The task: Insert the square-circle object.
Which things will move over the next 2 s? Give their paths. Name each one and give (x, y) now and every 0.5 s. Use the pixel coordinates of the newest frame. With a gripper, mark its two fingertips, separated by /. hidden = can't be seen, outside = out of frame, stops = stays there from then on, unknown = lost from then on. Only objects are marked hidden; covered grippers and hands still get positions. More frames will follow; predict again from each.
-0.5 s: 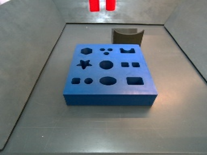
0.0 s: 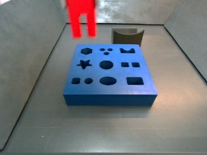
red two-pronged square-circle peg: (82, 12) (74, 38) (79, 56) (78, 66) (79, 74)
gripper: (90, 6)/(71, 6) (83, 37)/(65, 38) (87, 54)/(70, 55) (86, 66)/(70, 66) (87, 73)/(72, 73)

